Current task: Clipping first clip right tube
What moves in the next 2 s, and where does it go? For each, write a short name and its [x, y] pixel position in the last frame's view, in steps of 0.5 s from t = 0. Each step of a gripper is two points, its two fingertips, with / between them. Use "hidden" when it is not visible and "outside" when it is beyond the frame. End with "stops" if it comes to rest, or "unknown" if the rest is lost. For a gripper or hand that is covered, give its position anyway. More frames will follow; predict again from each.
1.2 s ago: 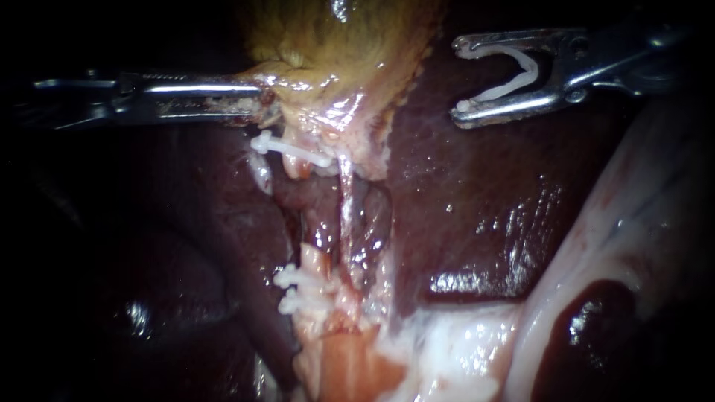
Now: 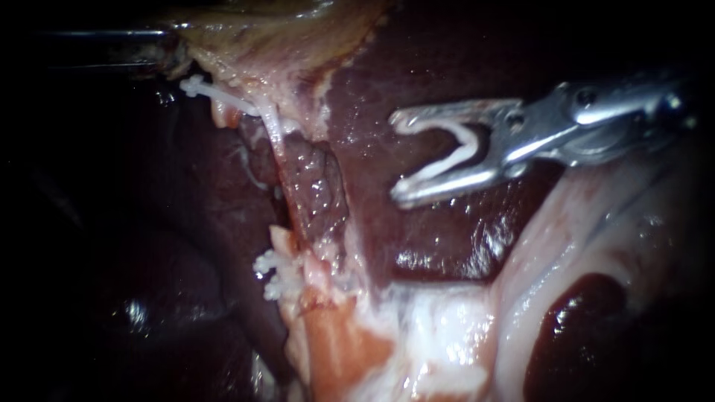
white surgical clip: [444, 152] [369, 222] [320, 278] [311, 313] [309, 294]
thin pinkish tube: [289, 188] [288, 189] [285, 195] [279, 208] [286, 203]
right gripper: [393, 119]/[394, 197] [323, 193]/[320, 264] [274, 252]/[273, 320] [258, 288]/[267, 360] [260, 297]/[265, 316]

